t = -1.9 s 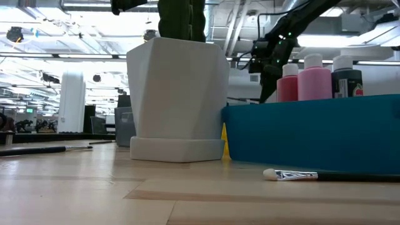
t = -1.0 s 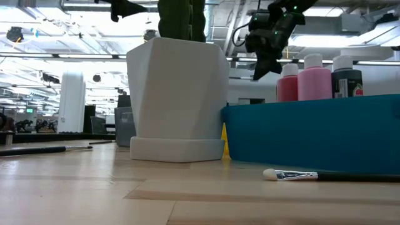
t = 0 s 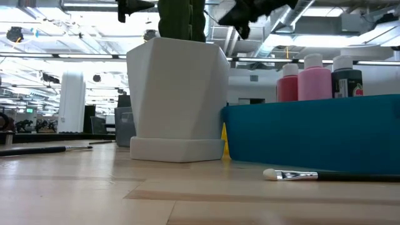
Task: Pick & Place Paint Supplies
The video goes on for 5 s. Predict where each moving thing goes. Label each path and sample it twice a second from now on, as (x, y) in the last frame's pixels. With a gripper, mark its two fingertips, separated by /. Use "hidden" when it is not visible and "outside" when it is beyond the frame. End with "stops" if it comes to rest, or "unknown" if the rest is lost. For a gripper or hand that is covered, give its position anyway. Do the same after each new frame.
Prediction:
robot's left gripper: (155, 3)/outside outside outside outside outside outside outside (177, 23)/(177, 23) (181, 62)/(181, 62) (173, 99)/(173, 99) (167, 109)/(167, 109)
robot's right gripper: (218, 23)/(218, 23) (212, 5)/(212, 5) (211, 3)/(211, 3) (205, 9)/(205, 9) (204, 8)/(204, 8) (202, 2)/(202, 2) outside/(203, 0) outside/(208, 7) outside outside outside

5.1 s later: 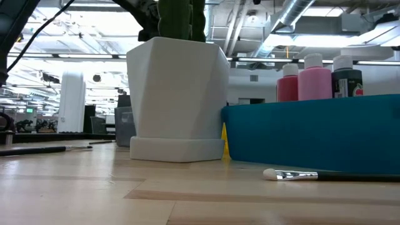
robot's left gripper: (166, 112)/(166, 112) (160, 119)/(161, 119) (160, 121)/(162, 119) (163, 94)/(167, 91) (152, 63)/(158, 61) (140, 82)/(148, 81) (127, 112)/(138, 113) (112, 138)/(123, 138) stops

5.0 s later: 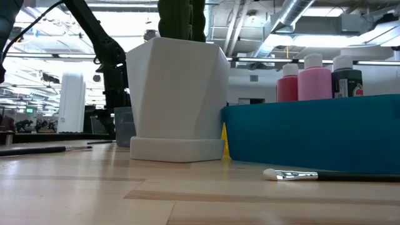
robot's left gripper: (113, 139)/(124, 138) (114, 145)/(120, 145) (119, 144)/(120, 144) (133, 110)/(133, 110) (150, 69)/(150, 69) (170, 57)/(170, 57) (188, 80)/(188, 80) (179, 103)/(179, 103) (177, 106)/(177, 106) stops

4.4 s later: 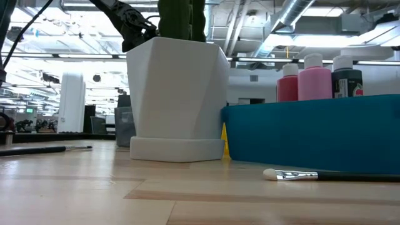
dark-bristled brush with silver ferrule: (44, 151) (44, 151) (44, 151) (44, 151) (44, 151) (44, 151) (44, 151) (45, 151) (46, 150) (48, 150) (51, 128)
robot's left gripper: (178, 107)/(178, 107) (178, 107)/(179, 106) (179, 107)/(180, 104) (164, 78)/(167, 74) (129, 75)/(135, 72) (94, 84)/(102, 82) (83, 123)/(91, 121) (80, 138)/(88, 135) (83, 151)/(91, 150) (81, 152)/(82, 152) (89, 129)/(89, 129)

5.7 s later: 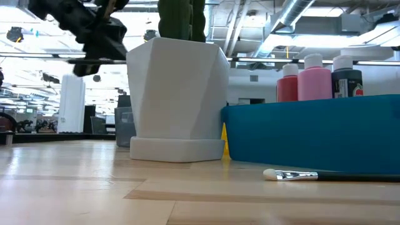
dark-bristled brush with silver ferrule: (103, 62) (137, 57) hidden hidden hidden hidden hidden hidden hidden hidden hidden
robot's left gripper: (131, 63)/(131, 63) (158, 62)/(158, 62) (185, 75)/(185, 75) (181, 99)/(181, 99) (174, 114)/(174, 114) (174, 116)/(174, 116) (174, 117)/(175, 115) (174, 85)/(176, 81) (135, 70)/(139, 64) (96, 64)/(104, 58) (25, 78)/(40, 77)

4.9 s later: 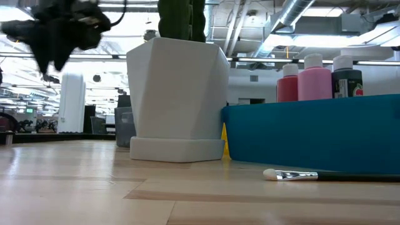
robot's left gripper: (44, 73)/(56, 71) outside outside outside outside outside outside outside outside outside outside

